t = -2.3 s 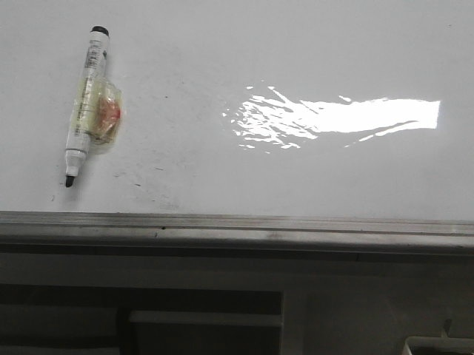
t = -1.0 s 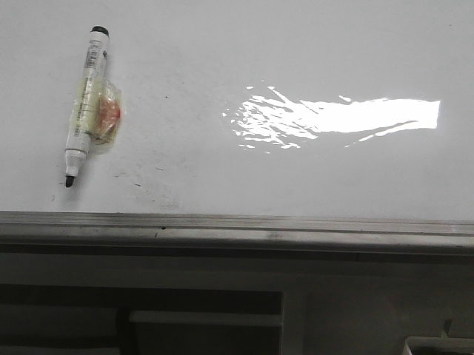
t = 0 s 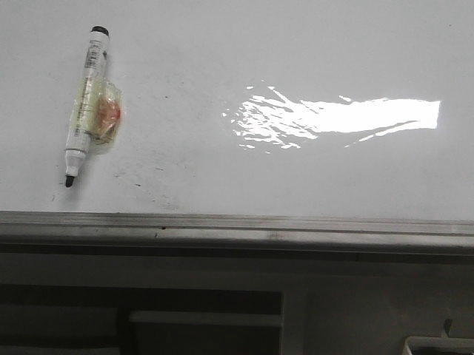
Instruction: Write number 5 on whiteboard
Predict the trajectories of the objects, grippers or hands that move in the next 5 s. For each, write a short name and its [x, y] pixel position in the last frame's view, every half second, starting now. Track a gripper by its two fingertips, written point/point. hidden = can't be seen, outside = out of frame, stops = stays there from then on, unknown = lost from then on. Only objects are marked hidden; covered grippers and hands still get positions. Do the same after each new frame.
white marker with taped red magnet: [90, 108] [90, 108] [90, 108] [90, 108] [90, 108] [90, 108] [88, 106] [82, 99] [76, 93] [118, 114] [161, 121]
left gripper: outside outside outside outside outside outside [74, 121]/[34, 122] [78, 132]/[36, 95] [83, 142]/[39, 68] [92, 197]/[78, 159] [126, 209]/[118, 164]

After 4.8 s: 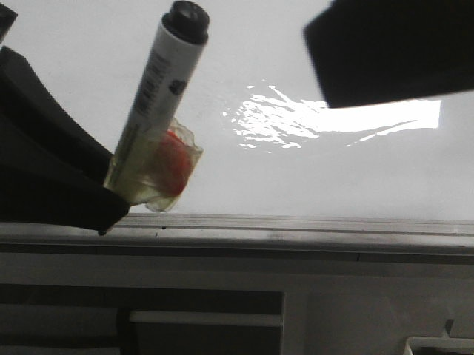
white marker with taped red magnet: [154, 122] [172, 118] [170, 118] [169, 133] [170, 136] [222, 67] [278, 36] [287, 34] [277, 55] [265, 79] [276, 98]
left gripper: [118, 216]/[111, 170] [138, 198]/[130, 155] [136, 198]/[126, 155] [130, 212]/[124, 169] [141, 209]/[133, 163] [99, 6]/[70, 0] outside outside outside outside outside
right gripper: [317, 70]/[348, 44] [137, 100]/[178, 70] [74, 115]/[141, 81] [130, 115]/[170, 92] [139, 111]/[174, 92] [204, 26]/[237, 11] [267, 4]/[296, 2] [275, 7]/[298, 0] [263, 29]/[286, 19] [249, 53]/[273, 42] [261, 71]/[285, 60]

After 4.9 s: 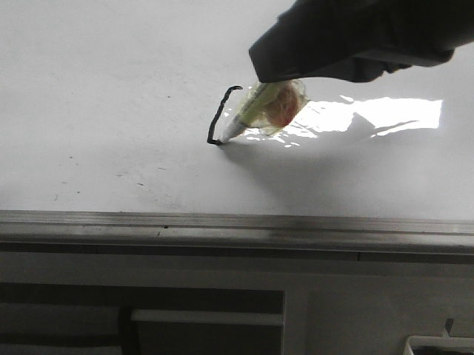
white marker with taped red magnet: [270, 93] [298, 116] [248, 92] [251, 82] [254, 72] [257, 62] [317, 53] [290, 40] [211, 58] [169, 71] [156, 85]
left gripper: outside outside outside outside outside outside outside outside [154, 92]/[122, 74] [188, 143]/[137, 95] [181, 175]/[141, 115]
right gripper: [256, 67]/[278, 56] [285, 87]/[310, 75] [227, 70]/[241, 33] [231, 60]/[247, 31] [235, 49]/[253, 28] [238, 38]/[259, 26] [301, 28]/[324, 17] [280, 6]/[304, 3] [191, 25]/[225, 12] [140, 37]/[181, 21] [122, 43]/[167, 28]

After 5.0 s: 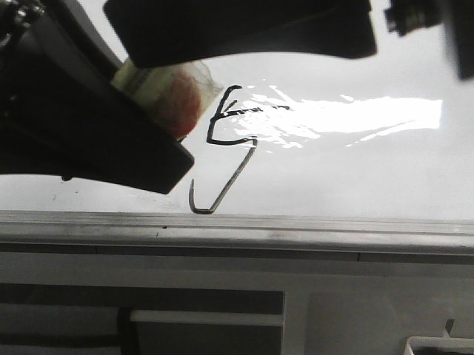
white marker with taped red magnet: [156, 85] [148, 72] [120, 71] [112, 100] [108, 119] [121, 101] [125, 102] [127, 104] [142, 143] [145, 152] [145, 152]
left gripper: [181, 175]/[141, 115] [190, 152]/[137, 100] [162, 135]/[115, 96] [151, 153]/[119, 135] [144, 163]/[124, 164] [157, 144]/[135, 151] [164, 143]/[140, 151] [165, 145]/[141, 152] [177, 141]/[135, 152] [194, 136]/[133, 151] [201, 115]/[120, 141]

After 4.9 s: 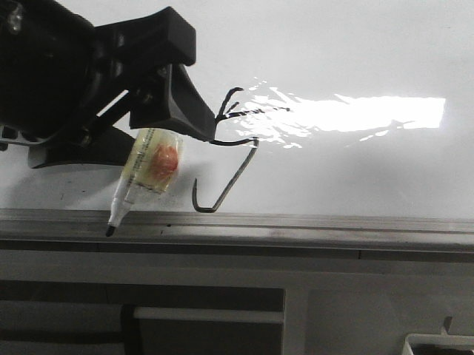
left gripper: [213, 129]/[133, 152] [117, 27]/[28, 67] outside outside outside outside outside outside outside outside outside

